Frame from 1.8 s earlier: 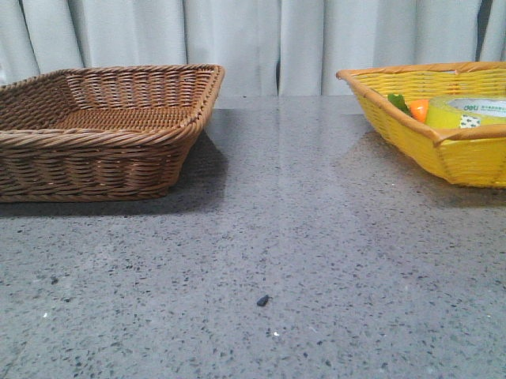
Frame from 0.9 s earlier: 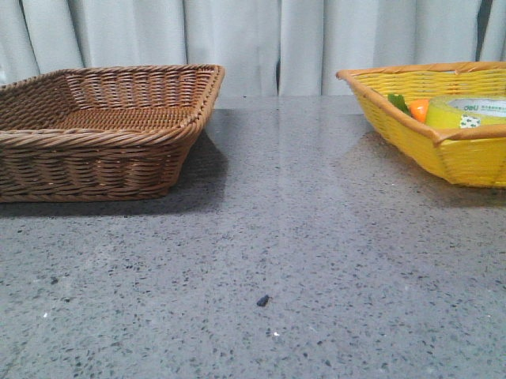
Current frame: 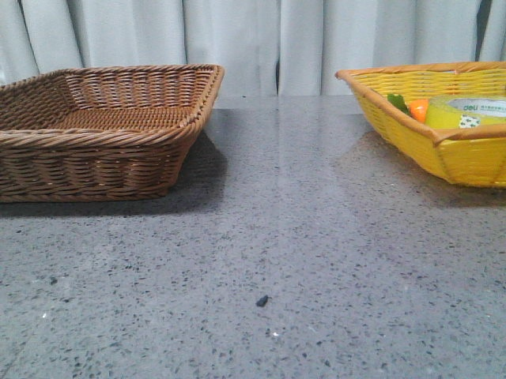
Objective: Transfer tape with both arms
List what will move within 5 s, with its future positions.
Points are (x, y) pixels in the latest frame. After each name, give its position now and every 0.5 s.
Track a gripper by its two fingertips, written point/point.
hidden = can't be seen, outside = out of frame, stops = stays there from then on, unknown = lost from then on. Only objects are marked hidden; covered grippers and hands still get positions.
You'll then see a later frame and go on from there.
yellow tape roll: (479, 126) (479, 126) (479, 126) (479, 126) (479, 126) (479, 126) (479, 126) (479, 126) (479, 126) (487, 128) (484, 91)
robot's right gripper: outside outside outside outside outside outside outside (469, 125)/outside (456, 155)/(495, 153) (465, 154)/(480, 153) (462, 118)/(477, 118)

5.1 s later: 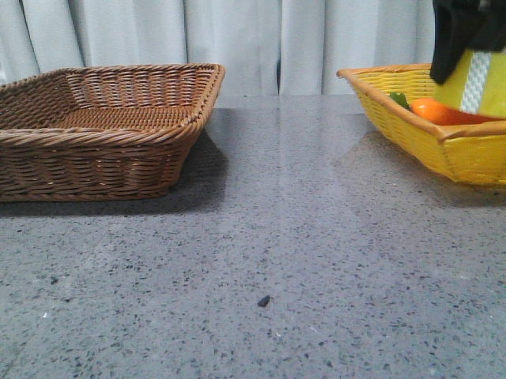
yellow tape roll: (483, 81) (383, 8) (328, 83) (308, 121) (307, 136) (303, 151) (301, 157) stops
robot's left gripper: outside outside outside outside outside outside outside outside outside (322, 79)/(356, 83) (358, 143)/(390, 154)
robot's right gripper: (460, 96)/(474, 96) (335, 15)/(350, 16) (268, 118)/(281, 116) (273, 154)/(286, 150) (275, 154)/(293, 147) (275, 127)/(300, 120) outside outside stops

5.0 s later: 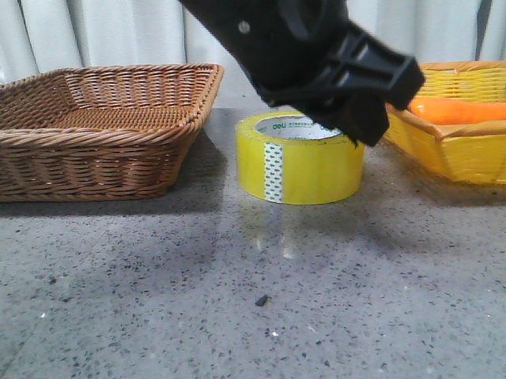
yellow tape roll: (301, 157) (301, 157) (305, 157) (256, 122) (173, 66) (117, 72) (114, 118) (115, 122) stops
robot's left gripper: (358, 143)/(390, 154) (357, 164)/(386, 176) (363, 166)/(377, 172) (359, 118)/(372, 122) (250, 2)/(260, 3) (180, 98)/(189, 100) (174, 123)/(184, 126) (145, 38)/(172, 41) outside outside outside

